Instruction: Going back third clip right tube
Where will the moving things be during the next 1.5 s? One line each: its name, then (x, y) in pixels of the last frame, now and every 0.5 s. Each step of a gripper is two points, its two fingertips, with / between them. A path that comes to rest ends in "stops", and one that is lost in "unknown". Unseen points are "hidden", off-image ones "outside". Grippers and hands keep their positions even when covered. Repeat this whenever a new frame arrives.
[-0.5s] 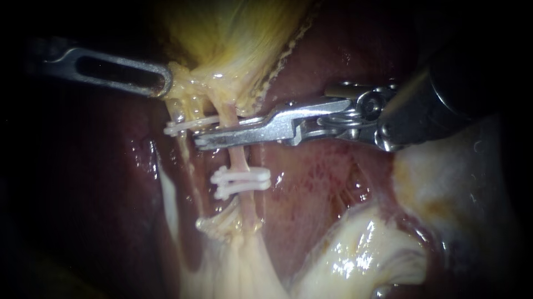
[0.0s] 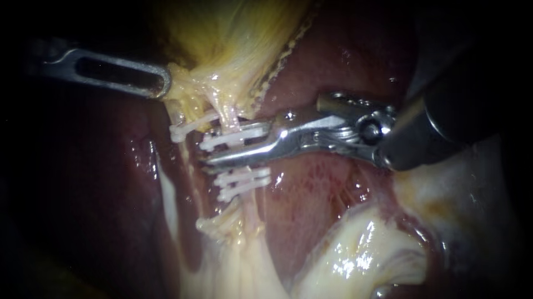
white surgical clip: (234, 138) (228, 139) (229, 139) (255, 144)
white surgical clip: (242, 175) (239, 176) (240, 177) (260, 180)
white surgical clip: (244, 188) (241, 188) (242, 189) (259, 192)
white surgical clip: (193, 126) (192, 127) (193, 127) (221, 135)
pale tissue tube: (239, 159) (236, 159) (237, 160) (261, 164)
yellow gallbladder: (230, 40) (228, 41) (229, 41) (238, 47)
left gripper: (170, 81)/(168, 86) (168, 81)/(167, 86) (170, 82)/(168, 87) (201, 103)/(199, 109)
right gripper: (202, 138)/(204, 164) (286, 129)/(289, 188) (327, 133)/(330, 195) (327, 135)/(330, 197)

